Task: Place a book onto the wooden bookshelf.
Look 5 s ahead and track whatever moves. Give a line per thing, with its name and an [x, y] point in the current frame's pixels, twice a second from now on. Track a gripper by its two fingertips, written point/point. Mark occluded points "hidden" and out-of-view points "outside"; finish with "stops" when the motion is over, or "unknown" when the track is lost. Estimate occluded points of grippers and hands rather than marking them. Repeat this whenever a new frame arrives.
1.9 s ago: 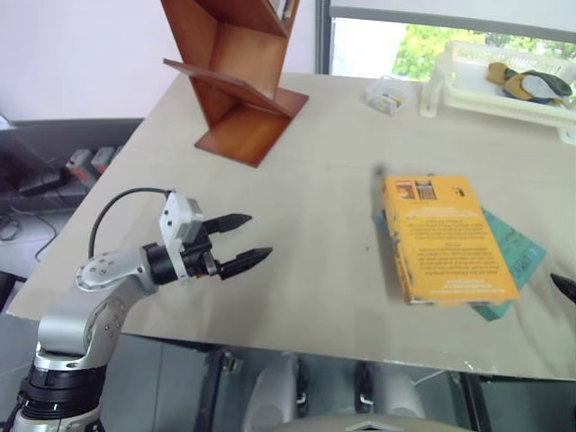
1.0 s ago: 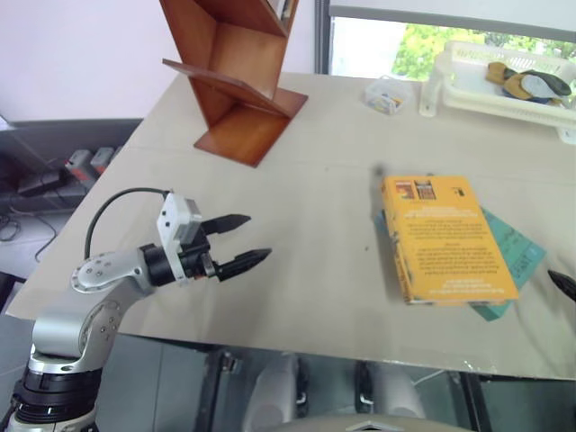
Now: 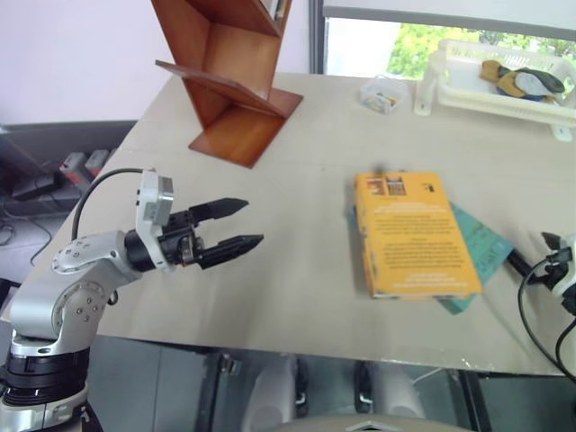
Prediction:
yellow book: [411, 233] [389, 232] [389, 232] [388, 232] [382, 232] [384, 233] [386, 234] [385, 235] [382, 237] stops
teal book: [430, 236] [408, 234] [408, 234] [407, 234] [406, 233] [410, 235] [412, 237] stops
left gripper: [248, 203]/[264, 237] [247, 205]/[262, 239] [250, 206]/[262, 241] [248, 210]/[261, 245] [247, 207]/[259, 242] [258, 215]/[270, 243] [270, 219]/[280, 243] [280, 218]/[288, 238] [300, 215]/[301, 229] [319, 213]/[314, 220] [341, 220]/[338, 237]
right gripper: [502, 246]/[541, 232] [480, 241]/[514, 227] [479, 201]/[522, 185] [428, 212]/[461, 192] [433, 235]/[461, 211] [432, 249]/[460, 224] [442, 238]/[474, 215] [463, 246]/[493, 220] [502, 280]/[517, 242] [540, 313]/[541, 265] [550, 332]/[549, 278]

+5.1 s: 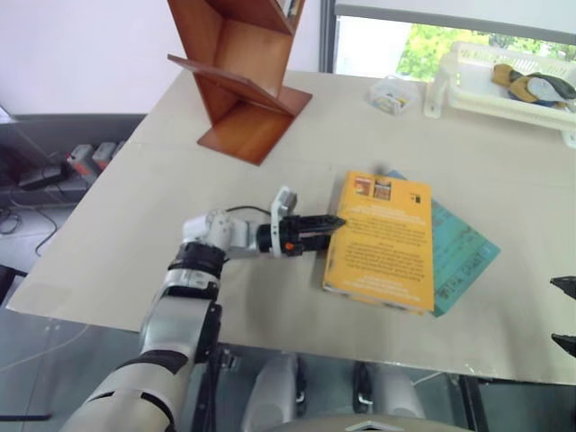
yellow book: [382, 240] [388, 244] [386, 166] [390, 90] [383, 7] [285, 52] [248, 58] [239, 54] [230, 60] [224, 62] [216, 66]
left gripper: [346, 221]/[344, 241] [354, 239]/[347, 247] [348, 187]/[340, 193] [345, 127]/[338, 128] [337, 40]/[333, 12] [254, 56]/[252, 37] [226, 62]/[226, 42] [221, 60]/[221, 39] [208, 68]/[209, 31] [178, 52]/[176, 7] [170, 181]/[140, 149]
right gripper: [551, 336]/[550, 281] [551, 337]/[555, 283] [554, 300]/[558, 252] [563, 257]/[563, 218] [567, 230]/[561, 197] [570, 221]/[561, 186] [573, 204]/[559, 160] [561, 203]/[549, 159] [555, 206]/[545, 162] [553, 209]/[542, 166] [553, 227]/[547, 192]

